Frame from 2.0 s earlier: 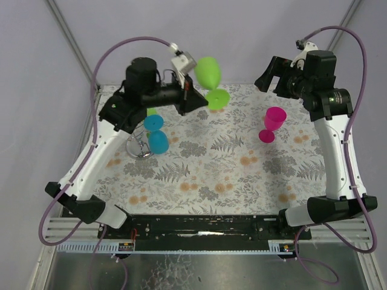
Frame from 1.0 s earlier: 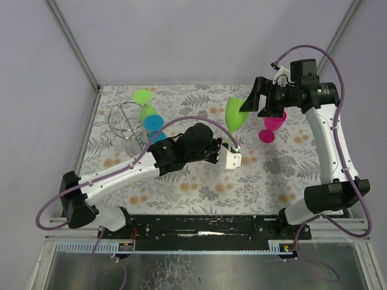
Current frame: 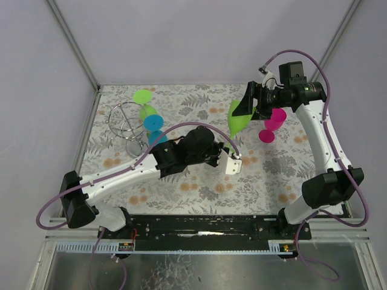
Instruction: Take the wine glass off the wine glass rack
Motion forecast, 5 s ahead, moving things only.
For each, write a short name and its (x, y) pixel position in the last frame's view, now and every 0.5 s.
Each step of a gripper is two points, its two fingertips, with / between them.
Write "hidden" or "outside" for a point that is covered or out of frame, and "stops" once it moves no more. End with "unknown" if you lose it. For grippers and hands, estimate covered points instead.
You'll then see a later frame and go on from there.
green plastic wine glass: (238, 121) (242, 116) (246, 111) (246, 114) (247, 119) stops
robot's left gripper: (221, 147)/(221, 147) (217, 131)/(219, 149) (185, 94)/(203, 106) (175, 96)/(190, 98) (173, 97)/(188, 100) (174, 99)/(188, 102) (167, 96)/(181, 97) (135, 83)/(149, 75) (122, 78)/(136, 69) (122, 81)/(136, 72) (123, 83)/(136, 74)
robot's right gripper: (233, 115)/(245, 118) (241, 112)/(255, 114) (241, 107)/(256, 107) (241, 110)/(256, 109) (242, 119)/(256, 117) (240, 119)/(259, 116) (240, 91)/(262, 89) (198, 54)/(208, 59) (167, 82)/(173, 90) (158, 87)/(163, 94) (152, 92)/(158, 100)

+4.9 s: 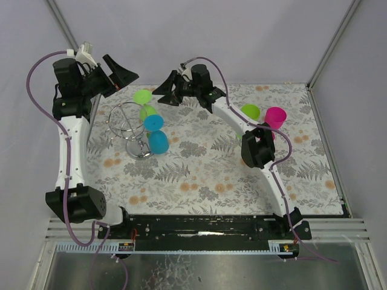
green plastic wine glass: (146, 107) (146, 107) (146, 107) (146, 107) (145, 107) (144, 106) (145, 105) (145, 105) (146, 105) (146, 103) (149, 98)
robot's left gripper: (123, 83)/(136, 74) (124, 85)/(137, 76) (125, 86)/(138, 77) (126, 86)/(139, 77) (127, 88)/(139, 79) (127, 89)/(140, 80) (128, 90)/(140, 81) (129, 91)/(141, 82) (129, 92)/(141, 83) (130, 93)/(141, 84) (131, 95)/(142, 86)
robot's right gripper: (152, 93)/(158, 100) (149, 92)/(153, 99) (149, 96)/(153, 102) (149, 93)/(151, 96) (150, 95)/(150, 95) (151, 96)/(151, 96) (152, 93)/(152, 93) (153, 93)/(153, 93) (154, 93)/(154, 93) (154, 91)/(154, 91) (155, 84)/(155, 84)

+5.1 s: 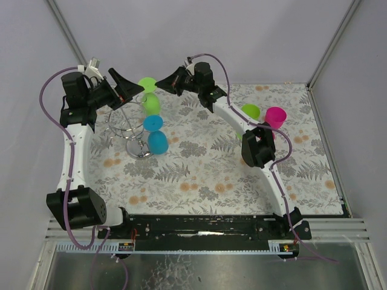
green plastic wine glass: (150, 97) (167, 91) (197, 78) (202, 92) (202, 94) (201, 93) (210, 90) (219, 94) (219, 116) (222, 118) (225, 119)
robot's left gripper: (132, 96)/(143, 87) (135, 92)/(145, 83) (168, 86)/(178, 79) (184, 89)/(192, 81) (188, 89)/(195, 80) (197, 88)/(197, 87) (200, 90)/(200, 90) (223, 114)/(223, 114) (211, 144)/(211, 145) stops
robot's right gripper: (156, 84)/(156, 84) (170, 87)/(170, 87) (207, 63)/(207, 63) (210, 82)/(210, 82) (210, 83)/(210, 83) (208, 84)/(208, 84) (213, 90)/(219, 94) (244, 82)/(255, 88) (243, 104)/(256, 109) (224, 114)/(239, 117) (216, 113)/(230, 117)

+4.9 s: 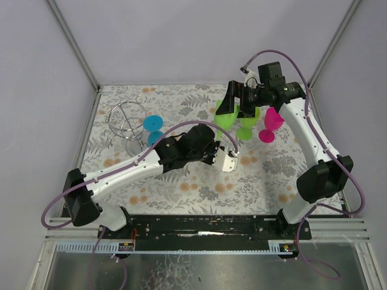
green plastic wine glass: (225, 120) (228, 111) (231, 103) (227, 106) (223, 113) (223, 118) (223, 121) stops
robot's left gripper: (212, 147)/(212, 147) (212, 137)/(209, 156) (203, 101)/(215, 123) (185, 99)/(197, 103) (182, 100)/(192, 101) (182, 100)/(192, 102) (183, 101)/(191, 103) (182, 103)/(191, 105) (171, 95)/(183, 97) (145, 77)/(161, 76) (142, 79)/(158, 78)
robot's right gripper: (217, 113)/(231, 116) (221, 111)/(234, 113) (232, 93)/(249, 93) (217, 103)/(233, 99) (215, 110)/(230, 104) (216, 117)/(231, 110) (215, 119)/(232, 112) (215, 118)/(233, 110) (213, 76)/(233, 71) (181, 103)/(191, 107) (162, 119)/(170, 123)

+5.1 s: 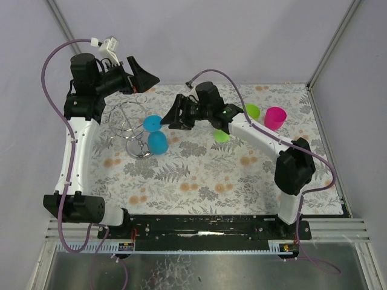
blue plastic wine glass: (157, 135) (157, 135) (157, 133) (158, 132) (156, 131) (158, 132) (163, 135) (175, 128) (184, 114) stops
robot's left gripper: (142, 79)/(158, 78) (142, 80)/(158, 80) (143, 82)/(159, 81) (143, 82)/(159, 81) (144, 81)/(159, 80) (144, 81)/(159, 80) (145, 82)/(160, 81) (152, 86)/(163, 82) (170, 103)/(177, 96) (180, 107)/(183, 103) (183, 104)/(183, 104)
robot's right gripper: (161, 122)/(169, 126) (158, 123)/(165, 127) (158, 125)/(162, 127) (158, 125)/(158, 125) (157, 122)/(157, 122) (160, 124)/(160, 124) (164, 126)/(164, 126) (176, 122)/(176, 122) (188, 110)/(188, 110) (188, 111)/(188, 111) (190, 108)/(193, 111)

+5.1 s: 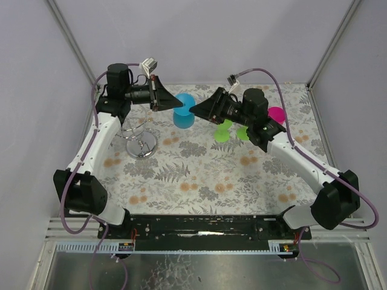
blue plastic wine glass: (184, 112) (198, 107) (208, 115) (209, 115) (215, 119) (217, 121) (226, 122) (255, 127) (278, 143) (292, 143) (298, 132)
robot's left gripper: (183, 103)/(183, 103) (205, 108)/(205, 108) (204, 142)/(204, 142) (202, 144)/(202, 145) (206, 145)/(206, 145) (207, 147)/(207, 148) (209, 141)/(203, 155) (209, 133)/(205, 157) (203, 98)/(214, 122) (203, 106)/(215, 127) (199, 109)/(212, 130)
robot's right gripper: (191, 108)/(196, 112) (229, 89)/(243, 95) (227, 100)/(242, 106) (223, 107)/(237, 113) (213, 114)/(227, 119) (207, 117)/(221, 122) (213, 117)/(227, 121) (252, 123)/(271, 126) (273, 141)/(292, 146) (289, 137)/(306, 146) (296, 128)/(312, 136)

